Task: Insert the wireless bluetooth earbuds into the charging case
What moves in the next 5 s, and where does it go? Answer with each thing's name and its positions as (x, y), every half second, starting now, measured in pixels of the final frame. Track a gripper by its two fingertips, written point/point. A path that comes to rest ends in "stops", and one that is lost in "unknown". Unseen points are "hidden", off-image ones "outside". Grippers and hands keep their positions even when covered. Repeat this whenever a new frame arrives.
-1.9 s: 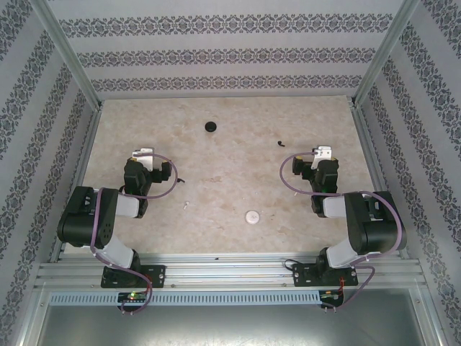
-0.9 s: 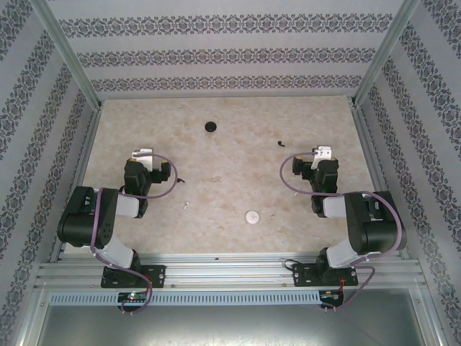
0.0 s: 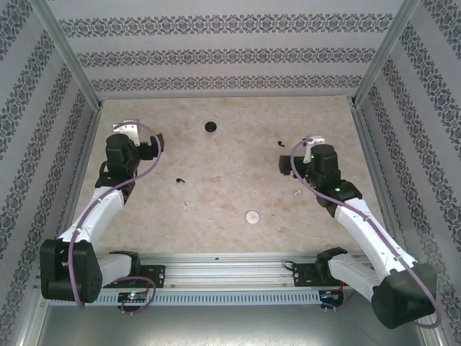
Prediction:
white round charging case: (252, 217) (252, 217) (252, 217) (252, 217) (248, 208) (254, 185) (253, 177) (249, 175) (245, 174) (236, 165) (233, 161)
robot's left gripper: (130, 136)/(157, 135) (179, 184)/(201, 190) (180, 196)/(203, 200) (179, 198)/(202, 201) (181, 194)/(203, 199) (206, 179)/(223, 185) (230, 184)/(243, 191) (238, 175)/(248, 182) (240, 176)/(243, 177) (233, 168)/(235, 169) (228, 166)/(229, 167)
robot's right gripper: (285, 157)/(310, 157) (247, 216)/(268, 206) (242, 222)/(259, 211) (246, 222)/(256, 215) (241, 214)/(251, 211) (249, 178)/(260, 181) (249, 173)/(259, 178) (238, 171)/(247, 176) (237, 170)/(247, 175) (244, 154)/(258, 159) (241, 152)/(249, 154)

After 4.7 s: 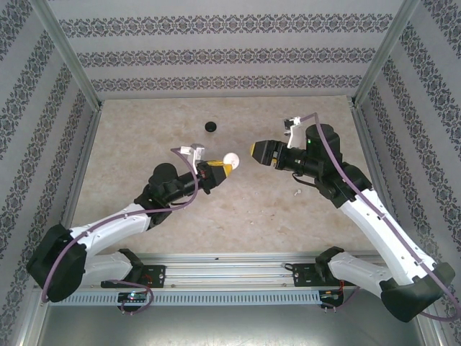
white round charging case: (231, 161) (233, 161) (235, 159) (233, 161) (231, 167) (230, 167) (227, 171) (225, 171) (224, 171) (219, 176) (211, 178)
robot's left gripper: (228, 164)/(229, 165) (230, 164)/(231, 165) (232, 162)/(232, 163) (230, 164)/(231, 165) (222, 167)/(226, 172) (216, 169)/(219, 177) (219, 169)/(222, 176) (222, 170)/(224, 176) (223, 173)/(224, 175) (216, 180)/(216, 182) (210, 181)/(211, 183)
robot's right gripper: (251, 149)/(262, 151) (237, 151)/(244, 153) (237, 157)/(239, 158) (236, 159)/(237, 159) (233, 165)/(234, 165) (233, 165)/(234, 164) (229, 169)/(230, 168) (228, 169)/(229, 168) (227, 169)/(229, 167) (221, 175)/(224, 172) (223, 171)/(228, 168)

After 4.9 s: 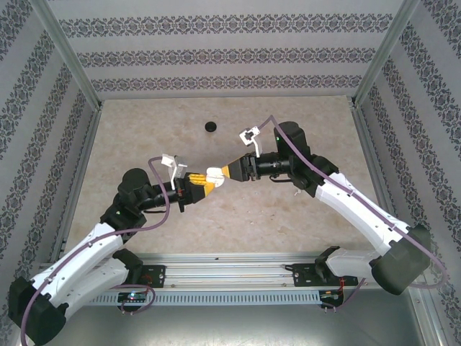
white round charging case: (215, 177) (197, 183) (180, 188) (172, 193) (172, 196) (176, 200) (189, 200) (188, 200) (191, 199) (196, 199) (201, 196)
white earbud: (186, 205) (186, 205) (186, 205) (186, 205) (187, 206) (196, 210) (228, 212) (229, 212) hidden hidden hidden
robot's left gripper: (211, 181)/(212, 184) (190, 186)/(192, 188) (173, 194)/(175, 195) (169, 198)/(172, 200) (170, 202)/(172, 204) (173, 205)/(175, 207) (186, 205)/(188, 207) (185, 204)/(187, 206) (185, 203)/(187, 205) (191, 207)/(193, 209) (197, 200)/(199, 203)
robot's right gripper: (223, 170)/(227, 168) (227, 165)/(236, 165) (197, 194)/(209, 195) (184, 203)/(194, 203) (186, 204)/(192, 204) (197, 208)/(198, 207) (227, 212)/(229, 211) (224, 210)/(231, 208) (226, 213)/(233, 211) (228, 211)/(230, 211) (230, 182)/(231, 182)

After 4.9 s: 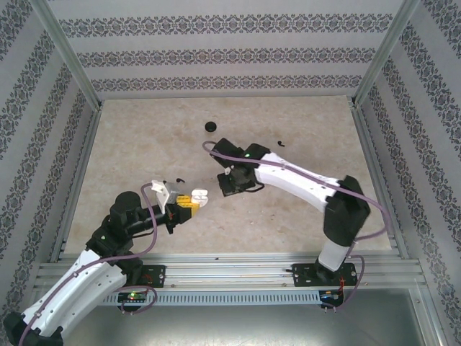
white round charging case: (200, 198) (206, 188) (209, 184) (209, 184) (210, 184) (210, 185) (210, 185) (210, 185) (210, 183) (210, 174) (210, 167)
white earbud: hidden (222, 170) (220, 173) (217, 179) (214, 184) (212, 187) hidden hidden (214, 186) (214, 177) (214, 171)
robot's left gripper: (196, 202)/(198, 205) (203, 191)/(204, 194) (206, 188)/(208, 190) (208, 188)/(209, 190) (207, 188)/(208, 191) (207, 189)/(208, 191) (208, 189)/(209, 192) (208, 189)/(209, 192) (208, 189)/(209, 191) (208, 179)/(209, 181) (208, 171)/(209, 174)
robot's right gripper: (230, 190)/(231, 190) (233, 164)/(234, 163) (211, 173)/(211, 173) (207, 177)/(208, 177) (209, 179)/(210, 178) (209, 183)/(209, 182) (206, 185)/(211, 181) (205, 185)/(213, 177) (227, 164)/(239, 162) (219, 164)/(227, 170) (212, 162)/(218, 170)

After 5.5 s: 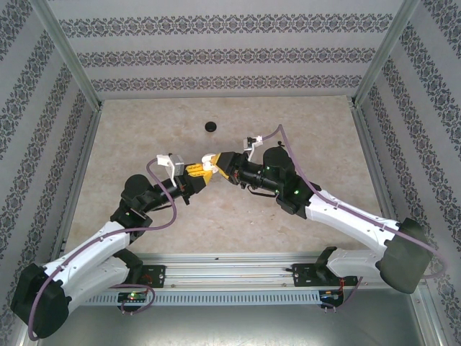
white round charging case: (210, 164) (210, 165) (210, 165) (211, 167) (205, 176) (203, 180) (201, 183) (200, 184) (199, 186) stops
white earbud: (214, 169) (214, 168) (213, 168) (215, 169) (208, 178) (207, 182) (205, 185) (203, 186) (203, 187) stops
white earbud: hidden hidden hidden hidden (297, 192) hidden (297, 192) (282, 197) (258, 203) (248, 206) (248, 206)
robot's left gripper: (209, 169)/(210, 171) (210, 166)/(213, 170) (213, 167)/(216, 172) (214, 170)/(215, 173) (207, 179)/(209, 182) (206, 185)/(208, 188) (203, 187)/(205, 190) (203, 189)/(205, 192) (203, 190)/(205, 192) (199, 190)/(201, 193) (199, 192)/(201, 195)
robot's right gripper: (212, 161)/(214, 165) (213, 159)/(215, 163) (212, 162)/(213, 165) (222, 162)/(229, 169) (281, 168)/(290, 176) (296, 194)/(307, 200) (294, 191)/(304, 195) (294, 193)/(298, 194) (257, 201)/(263, 202) (241, 202)/(252, 202) (242, 199)/(251, 197)

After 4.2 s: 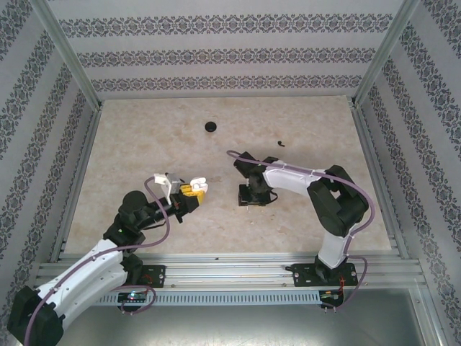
white earbud: (248, 206) (248, 206) (248, 206) (249, 206) (249, 204) hidden hidden hidden (203, 178) stops
robot's right gripper: (245, 204)/(254, 205) (242, 200)/(251, 200) (243, 202)/(253, 201) (246, 205)/(252, 204) (248, 204)/(251, 204) (238, 180)/(240, 180) (219, 166)/(221, 166) (210, 168)/(211, 168) (208, 171)/(209, 171) (207, 175)/(208, 175) (205, 177)/(210, 176)

